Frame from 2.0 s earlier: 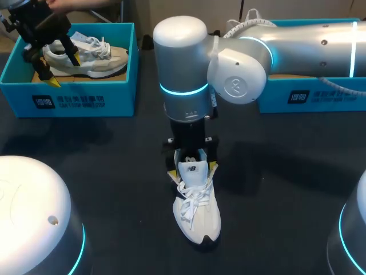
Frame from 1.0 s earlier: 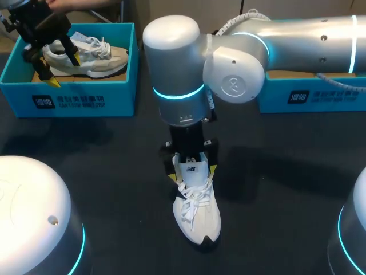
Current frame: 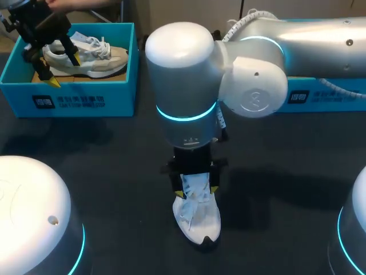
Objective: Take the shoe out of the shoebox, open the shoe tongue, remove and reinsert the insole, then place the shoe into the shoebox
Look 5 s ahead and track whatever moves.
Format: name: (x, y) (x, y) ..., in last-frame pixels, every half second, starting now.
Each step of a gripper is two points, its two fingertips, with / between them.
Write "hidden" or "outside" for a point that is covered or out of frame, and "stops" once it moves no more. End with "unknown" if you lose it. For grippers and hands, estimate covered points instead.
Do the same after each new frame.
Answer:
robot's right gripper: (184, 195)/(209, 192) (189, 198)/(202, 196) (191, 183)/(199, 182) (196, 173)/(202, 172) (193, 170)/(199, 168) (180, 151)/(199, 136) (180, 156)/(192, 131) (188, 147)/(184, 119) (186, 146)/(183, 120) (185, 153)/(180, 128) (188, 156)/(184, 131)

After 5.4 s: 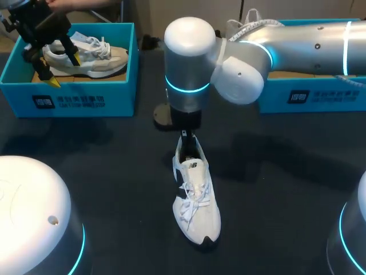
white sneaker with black toe: (196, 193) (198, 191) (201, 175) (216, 154) (230, 133) (263, 83) (278, 57) (289, 49) (311, 34) (334, 20) (345, 12)
robot's right gripper: (188, 155)/(185, 134) (188, 149)/(188, 143) (193, 131)/(192, 127) (205, 97)/(205, 93) (222, 87)/(222, 83) (259, 38)/(259, 34) (272, 18)/(272, 14) (290, 3)/outside outside outside outside

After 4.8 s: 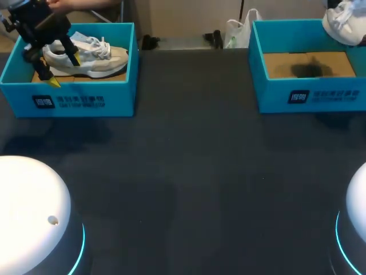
white sneaker with black toe: (347, 11) (342, 13) (335, 15) (327, 15) (320, 16) (320, 21) (319, 25) (318, 33) (318, 43) (318, 51) (320, 53)
robot's right gripper: outside outside outside outside outside outside outside outside (364, 38)/outside outside outside

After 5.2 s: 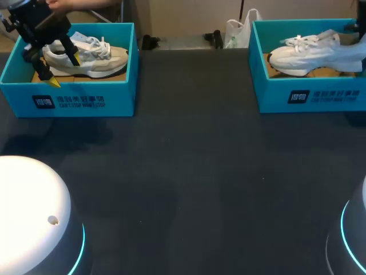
white sneaker with black toe: (320, 54) (323, 62) (321, 69) (320, 75) (317, 80) (318, 79) (321, 78) stops
robot's right gripper: outside outside outside (364, 80)/outside (359, 85)/(364, 84) (358, 87)/(363, 87) (363, 86)/outside (362, 87)/outside (353, 80)/outside (356, 62)/outside (358, 47)/outside

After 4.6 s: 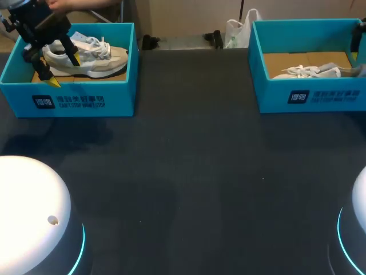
robot's left gripper: (77, 68)/(59, 87) (77, 68)/(59, 87) (77, 68)/(59, 87) (44, 42)/(18, 57) (34, 35)/(3, 41) (35, 31)/(6, 37) (46, 38)/(19, 40) (49, 38)/(23, 39) (56, 42)/(32, 42) (58, 48)/(34, 47) (58, 55)/(36, 54)
robot's right gripper: (357, 58)/outside (358, 47)/outside (349, 56)/outside stops

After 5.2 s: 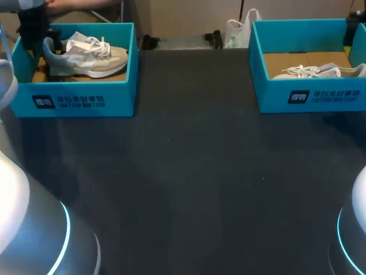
beige and white sneaker: (85, 57) (84, 57) (81, 53) (75, 43) (69, 33) (63, 20) (62, 13) (68, 18) (77, 26) (103, 56) (116, 74)
robot's left gripper: (58, 57)/(37, 56) (56, 61)/(40, 61) (48, 60)/(44, 60) (43, 51)/(39, 51) (33, 40)/(28, 40) (24, 27)/(18, 27) (22, 17)/(17, 17) (28, 22)/(22, 22) (25, 32)/(19, 32) (50, 62)/(43, 62) (64, 78)/(57, 77)

